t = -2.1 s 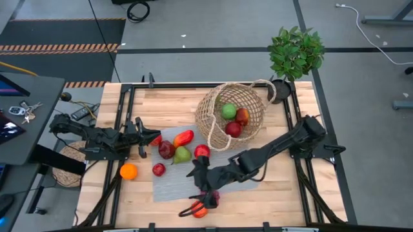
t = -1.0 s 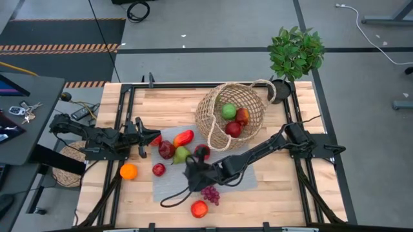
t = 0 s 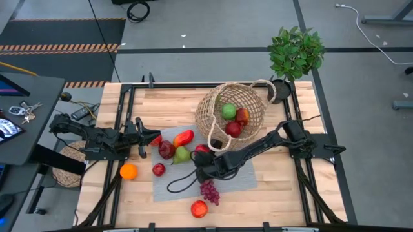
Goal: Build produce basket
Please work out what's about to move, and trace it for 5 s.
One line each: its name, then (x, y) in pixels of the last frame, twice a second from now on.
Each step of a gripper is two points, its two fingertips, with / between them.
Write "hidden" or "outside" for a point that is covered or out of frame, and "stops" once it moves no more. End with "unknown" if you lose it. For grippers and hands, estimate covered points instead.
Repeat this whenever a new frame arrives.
woven basket: (231, 116) (231, 117) (231, 116) (228, 118) (223, 121) (220, 125) (219, 129) stops
red pomegranate: (202, 152) (202, 152) (199, 154) (193, 152) (186, 149) (182, 155) (181, 170) (182, 193) (181, 192) (175, 172) (179, 154)
round green fruit: (228, 111) (228, 111) (229, 110) (226, 112) (222, 114) (219, 115) stops
red-yellow apple: (242, 117) (242, 117) (242, 117) (239, 121) (235, 127) (232, 132) stops
crimson apple: (233, 130) (233, 130) (233, 130) (229, 134) (225, 139) (222, 143) stops
red-orange mango: (183, 139) (183, 139) (183, 139) (181, 140) (177, 141) (175, 143) stops
dark maroon apple: (166, 150) (166, 150) (166, 150) (164, 151) (161, 153) stops
robot's right gripper: (197, 160)/(204, 146) (198, 159)/(204, 145) (196, 161)/(201, 148) (193, 160)/(199, 145) (183, 158)/(190, 141) (180, 157)/(187, 140) (187, 172)/(191, 156) (180, 201)/(178, 182) (185, 220)/(178, 202) (168, 200)/(162, 178) (184, 153)/(190, 134)

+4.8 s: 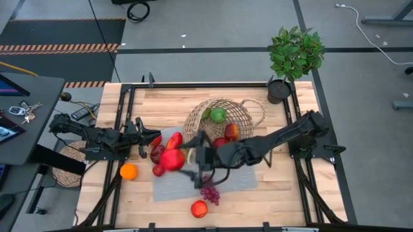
red pomegranate: (172, 160) (190, 146) (207, 132) (215, 125) (217, 123) (219, 121) (219, 124) hidden (222, 131) (222, 132) (221, 134)
robot's right gripper: (172, 172)/(174, 150) (201, 138)/(209, 122) (209, 137)/(214, 121) (213, 137)/(211, 123) (216, 133)/(212, 121) (218, 133)/(214, 120) (214, 132)/(221, 117) (211, 126)/(224, 120) (212, 125)/(226, 121) (212, 126)/(226, 123) (212, 132)/(224, 124)

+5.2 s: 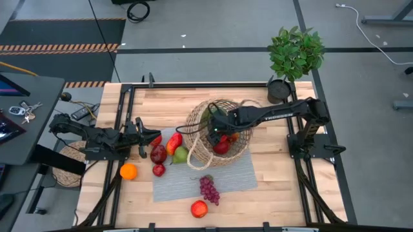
red pomegranate: (221, 135) (211, 133) (206, 138) (205, 143) stops
robot's right gripper: (211, 135)/(222, 127) (211, 134)/(223, 123) (205, 126)/(218, 112) (190, 156)/(201, 135) (181, 196)/(187, 171) (186, 219)/(187, 193) (184, 218)/(185, 196) (188, 218)/(190, 197) (191, 218)/(192, 198) (194, 213)/(196, 198) (191, 215)/(192, 199)

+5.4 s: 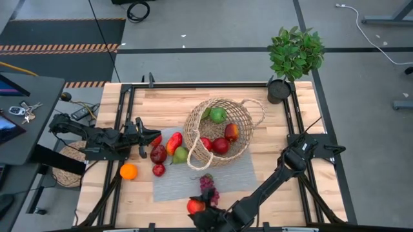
orange-red apple: (196, 206) (194, 195) (199, 163) (207, 132) (214, 121) (218, 115) hidden hidden hidden (232, 139) (233, 143)
robot's right gripper: (189, 216)/(191, 199) (184, 209)/(188, 191) (187, 181)/(195, 161) (201, 129)/(211, 114) (214, 128)/(209, 114) (214, 125)/(206, 113) (212, 129)/(211, 114) (207, 127)/(218, 117) (208, 130)/(218, 120) (221, 141)/(230, 130) (223, 145)/(233, 131)

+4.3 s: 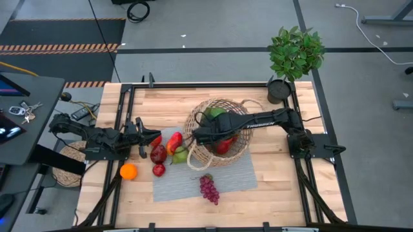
orange-red apple: (230, 135) (234, 143) stops
robot's right gripper: (214, 136)/(224, 125) (224, 145)/(234, 132) (217, 145)/(228, 131) (217, 163)/(227, 145) (238, 145)/(248, 129) (248, 149)/(250, 133) (259, 154)/(254, 137) (260, 152)/(255, 137) (263, 150)/(258, 135) (260, 149)/(255, 135) (260, 149)/(255, 135)

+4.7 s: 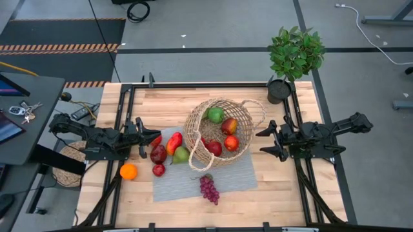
robot's left gripper: (161, 132)/(161, 134) (161, 132)/(161, 134) (161, 132)/(161, 134) (161, 132)/(161, 134) (161, 132)/(161, 134) (161, 132)/(161, 134) (161, 132)/(161, 134) (159, 133)/(159, 133) (162, 139)/(163, 141) (168, 143)/(170, 147) (172, 144)/(174, 154)

